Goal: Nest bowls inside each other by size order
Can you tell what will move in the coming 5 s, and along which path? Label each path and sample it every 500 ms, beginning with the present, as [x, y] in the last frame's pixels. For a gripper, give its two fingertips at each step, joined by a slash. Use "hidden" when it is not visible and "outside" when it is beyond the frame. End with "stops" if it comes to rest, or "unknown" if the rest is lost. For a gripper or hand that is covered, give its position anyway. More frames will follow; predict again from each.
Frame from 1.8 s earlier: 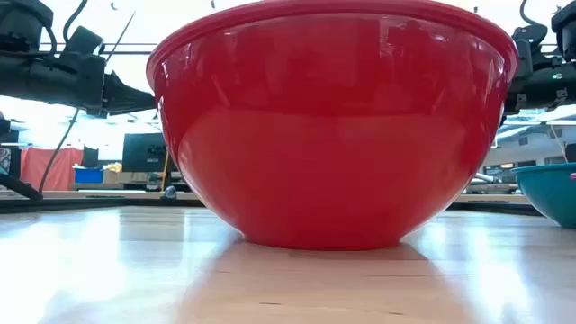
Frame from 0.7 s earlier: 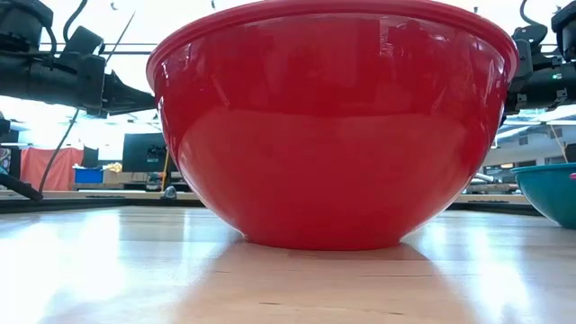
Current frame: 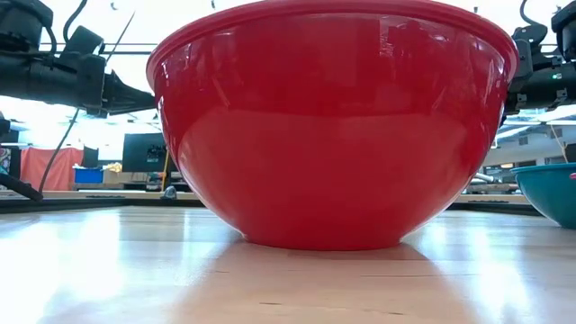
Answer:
large red bowl: [332, 122] [332, 122] [332, 122] [332, 122] [332, 122] [336, 120] [341, 118] [346, 116] [347, 115] [347, 115] [338, 114]
robot's left gripper: [156, 103]/[157, 100] [156, 79]/[157, 69] [146, 44]/[143, 30] [155, 32]/[153, 17] [182, 65]/[190, 49] [170, 88]/[184, 66] [167, 94]/[181, 73] [170, 96]/[184, 76] [173, 92]/[186, 71] [187, 80]/[200, 57] [202, 52]/[209, 25]
robot's right gripper: [438, 83]/[438, 83] [438, 83]/[438, 83] [447, 32]/[447, 34] [406, 5]/[406, 6] [356, 82]/[357, 83] [342, 127]/[366, 140] [347, 159]/[364, 166] [342, 155]/[343, 155] [304, 106]/[305, 107] [333, 35]/[333, 36] [329, 79]/[330, 80]

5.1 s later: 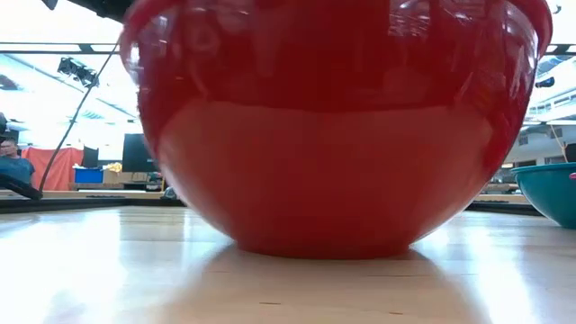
robot's left gripper: [200, 52]/[208, 24] [194, 52]/[201, 23] [194, 51]/[201, 21] [194, 51]/[202, 20] [194, 53]/[202, 23] [197, 58]/[206, 30] [198, 59]/[207, 31] [199, 63]/[209, 36] [202, 58]/[210, 29] [203, 54]/[211, 24] [203, 53]/[211, 23]
robot's right gripper: [337, 100]/[338, 101] [350, 109]/[356, 116] [372, 63]/[383, 75] [418, 126]/[435, 134] [405, 148]/[429, 162] [409, 176]/[419, 181] [389, 145]/[390, 145] [353, 83]/[353, 83] [344, 66]/[344, 66] [352, 75]/[358, 87] [368, 46]/[375, 66]

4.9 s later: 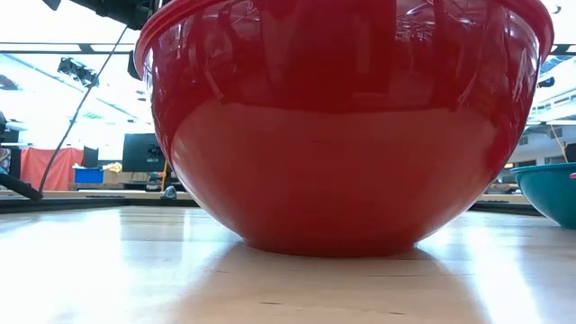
robot's right gripper: [369, 47]/[378, 68] [365, 70]/[367, 85] [465, 72]/[459, 80] [565, 117]/[557, 118] [557, 153]/[549, 155] [574, 171]/[571, 172] [461, 106]/[461, 106] [347, 37]/[348, 38] [352, 78]/[352, 80] [362, 45]/[374, 62] [347, 53]/[355, 66]

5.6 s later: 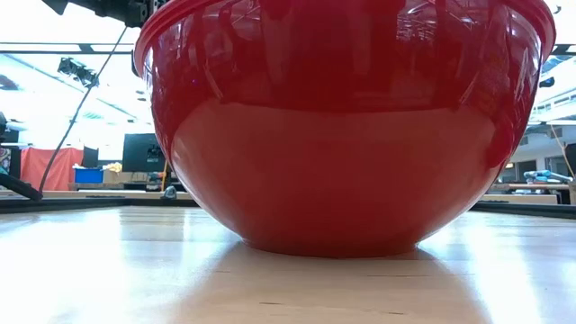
robot's left gripper: [203, 45]/[207, 12] [203, 45]/[207, 12] [204, 49]/[209, 17] [204, 49]/[209, 17] [204, 49]/[209, 17] [204, 48]/[210, 17] [205, 49]/[210, 17] [205, 49]/[210, 18] [193, 25]/outside [179, 19]/outside [159, 41]/[158, 27]
robot's right gripper: [457, 20]/[448, 39] outside outside outside outside [320, 59]/[321, 61] [350, 91]/[352, 108] [360, 76]/[363, 92] [357, 33]/[358, 51] [379, 48]/[381, 62] [413, 48]/[415, 60]

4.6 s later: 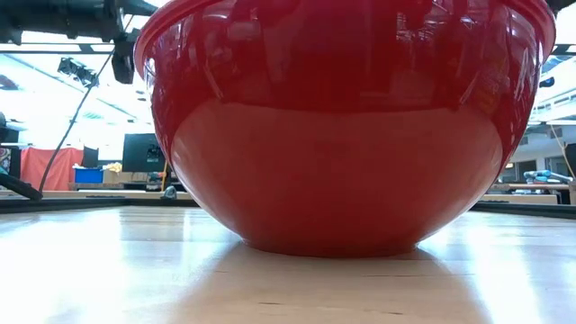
robot's left gripper: [176, 33]/[174, 16] [154, 47]/[153, 33] [150, 54]/[148, 40] [155, 107]/[157, 94] [158, 117]/[160, 106] [160, 121]/[160, 116] stops
robot's right gripper: [389, 48]/[391, 61] [419, 50]/[421, 63] [422, 55]/[422, 68] [425, 68]/[424, 82] [426, 73]/[426, 87] [431, 101]/[429, 107] stops

